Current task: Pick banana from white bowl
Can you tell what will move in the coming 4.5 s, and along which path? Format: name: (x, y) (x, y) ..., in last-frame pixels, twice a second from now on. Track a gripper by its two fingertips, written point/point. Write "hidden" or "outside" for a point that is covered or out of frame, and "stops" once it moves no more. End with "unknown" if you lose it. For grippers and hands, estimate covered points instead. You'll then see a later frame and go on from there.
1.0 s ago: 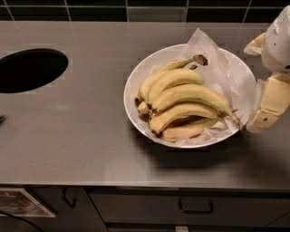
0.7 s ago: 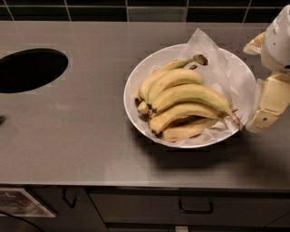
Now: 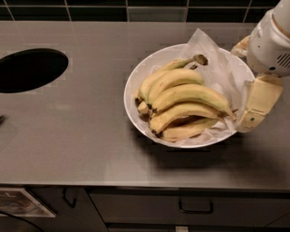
yellow banana: (193, 96) (193, 96) (193, 96) (193, 96) (193, 96) (193, 96) (193, 96) (193, 95) (193, 95) (199, 91)
robot gripper: (240, 130)/(233, 53) (231, 128)/(225, 60) (222, 126)/(217, 67) (215, 125)/(210, 68) (210, 122)/(206, 74) (209, 116)/(206, 80) (209, 110)/(206, 85) (208, 109)/(206, 85) (208, 107)/(205, 83) (214, 102)/(212, 78)

